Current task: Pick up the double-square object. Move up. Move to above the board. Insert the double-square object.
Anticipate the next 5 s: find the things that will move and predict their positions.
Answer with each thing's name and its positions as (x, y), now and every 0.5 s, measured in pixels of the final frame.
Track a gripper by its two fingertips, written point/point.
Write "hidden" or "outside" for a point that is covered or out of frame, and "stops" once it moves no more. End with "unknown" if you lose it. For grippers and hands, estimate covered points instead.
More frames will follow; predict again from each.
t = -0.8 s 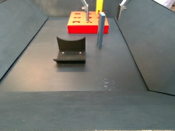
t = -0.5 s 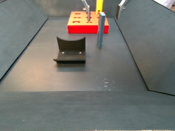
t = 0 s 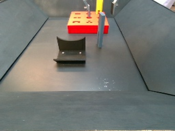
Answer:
blue double-square peg: (101, 30) (101, 30) (101, 30) (102, 29) (102, 24) (102, 19) (102, 13) (103, 7) hidden hidden hidden
gripper: (90, 16)/(110, 14) (91, 22)/(109, 19) (95, 23)/(106, 21) (97, 23)/(105, 21) (97, 22)/(105, 21) (98, 13)/(106, 12) outside outside outside outside outside

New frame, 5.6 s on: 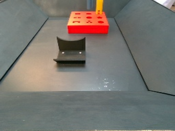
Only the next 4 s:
blue double-square peg: (90, 4) (84, 5) (82, 6) (81, 6) (77, 7) (76, 7) (77, 7) (76, 7) (76, 8)
gripper: outside outside outside outside outside outside outside (75, 0)/(75, 2) (75, 4)/(75, 6)

